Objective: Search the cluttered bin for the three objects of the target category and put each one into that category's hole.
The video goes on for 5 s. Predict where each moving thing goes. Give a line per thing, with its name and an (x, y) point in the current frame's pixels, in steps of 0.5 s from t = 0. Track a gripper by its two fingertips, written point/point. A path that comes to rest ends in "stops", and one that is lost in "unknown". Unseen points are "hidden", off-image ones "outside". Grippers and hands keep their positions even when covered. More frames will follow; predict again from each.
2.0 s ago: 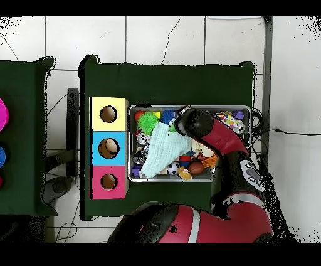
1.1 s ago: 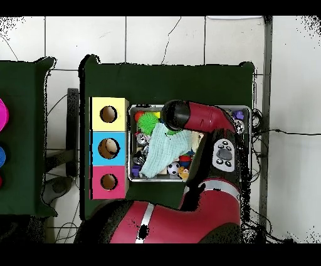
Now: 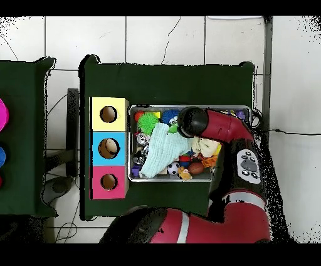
gripper: (195, 119)/(198, 121) (196, 128)/(200, 131) (195, 129)/(198, 131) (185, 127)/(189, 129) (169, 122)/(173, 125) (153, 126)/(157, 128) (143, 128)/(147, 131) (130, 129)/(134, 131) (114, 135)/(118, 137) (107, 146)/(111, 148) (109, 145)/(113, 147)

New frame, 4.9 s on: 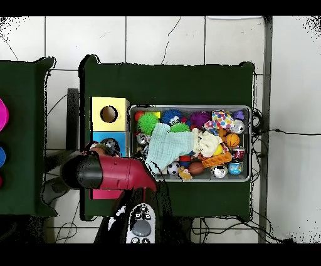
gripper: (109, 145)/(113, 147) (110, 144)/(114, 146) (112, 144)/(115, 146) (115, 144)/(119, 146) (116, 145)/(120, 147) (116, 145)/(120, 147) (116, 145)/(120, 147) (115, 145)/(119, 147) (116, 144)/(119, 146) (116, 144)/(119, 146) (111, 143)/(120, 147)

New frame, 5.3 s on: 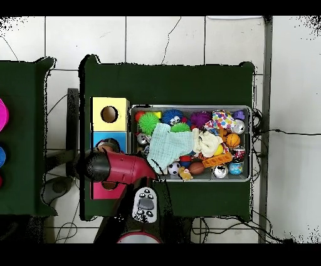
gripper: (112, 143)/(120, 148) (112, 143)/(120, 148) (112, 143)/(120, 148) (112, 142)/(121, 147) (111, 142)/(120, 147) (115, 142)/(124, 148) (126, 140)/(136, 147) (166, 134)/(174, 142) (182, 134)/(191, 141) (185, 131)/(193, 136) (186, 127)/(194, 132)

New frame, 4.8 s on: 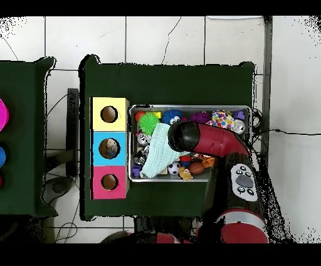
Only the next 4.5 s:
gripper: (186, 128)/(194, 133) (187, 126)/(195, 131) (195, 124)/(203, 130) (195, 119)/(202, 125) (183, 118)/(191, 123) (168, 120)/(177, 124) (161, 126)/(170, 131) (164, 127)/(172, 132) (172, 126)/(180, 131) (172, 126)/(180, 130)

